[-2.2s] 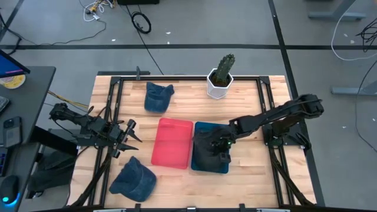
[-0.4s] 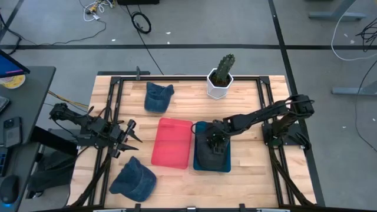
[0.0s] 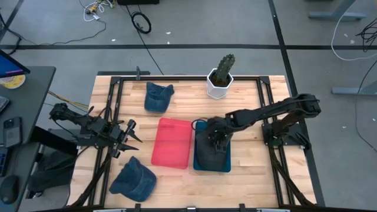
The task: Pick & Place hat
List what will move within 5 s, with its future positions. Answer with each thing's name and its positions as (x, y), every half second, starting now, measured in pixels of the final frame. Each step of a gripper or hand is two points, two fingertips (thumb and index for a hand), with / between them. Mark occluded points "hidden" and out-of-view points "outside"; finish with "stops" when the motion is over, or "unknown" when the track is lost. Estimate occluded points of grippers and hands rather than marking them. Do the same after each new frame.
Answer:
robot's left gripper: (141, 142)/(138, 149) (141, 142)/(138, 149) (141, 142)/(138, 149) (141, 142)/(138, 149) (141, 142)/(138, 149) (141, 142)/(138, 149) (144, 129)/(142, 136) (119, 139)/(112, 145) (107, 163)/(99, 170) (138, 164)/(135, 174) (129, 179)/(131, 187)
robot's right gripper: (212, 144)/(212, 137) (201, 139)/(200, 131) (215, 131)/(214, 122) (237, 127)/(235, 117) (240, 128)/(238, 119) (235, 133)/(234, 124) stops

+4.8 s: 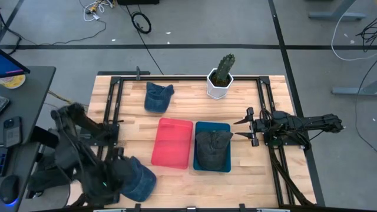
blue denim cap: (134, 180) (134, 180) (134, 180) (134, 180) (133, 181) (135, 189) (153, 176) (174, 145) (175, 147) stops
robot's left gripper: (130, 175)/(130, 184) (126, 184)/(130, 191) (128, 185)/(133, 190) (133, 183)/(138, 187) (133, 186)/(135, 188) (132, 198)/(132, 198) (148, 180)/(148, 180) (168, 148)/(168, 148) (172, 149)/(172, 149) (173, 152)/(173, 153) (167, 143)/(165, 151)

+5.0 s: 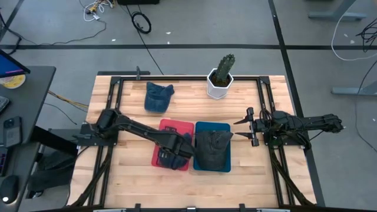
blue denim cap: (158, 97) (158, 97) (158, 97) (158, 97) (158, 97) (158, 97) (156, 96) (153, 96) (156, 100) (164, 114) (173, 135)
robot's left gripper: (167, 143)/(165, 151) (168, 120)/(167, 128) (164, 102)/(164, 109) (160, 94)/(160, 101) (157, 91)/(158, 97) (157, 92)/(157, 98) (152, 99)/(152, 99) (149, 97)/(149, 98) (154, 98)/(154, 98) (163, 115)/(163, 115) (171, 135)/(171, 136)

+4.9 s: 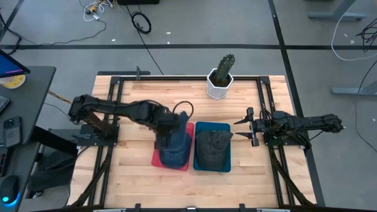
blue denim cap: (173, 134) (176, 143) (176, 145) (175, 148) stops
human hand on the right: outside outside outside outside outside (312, 66)/(313, 71) (304, 29)/(306, 32) (298, 1)/(300, 2) outside outside outside
robot's left gripper: (169, 132)/(169, 132) (174, 144)/(174, 144) (173, 148)/(173, 148) (174, 152)/(174, 153) (172, 149)/(172, 156) (172, 148)/(172, 156) (173, 148)/(174, 157) (177, 165)/(174, 174) (169, 160)/(165, 169) (166, 142)/(163, 150) (158, 129)/(156, 136)

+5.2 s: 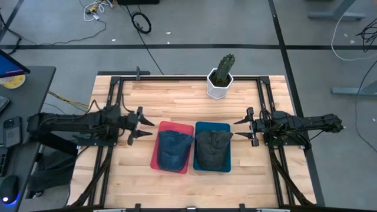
robot's left gripper: (154, 126)/(152, 133) (147, 123)/(145, 131) stops

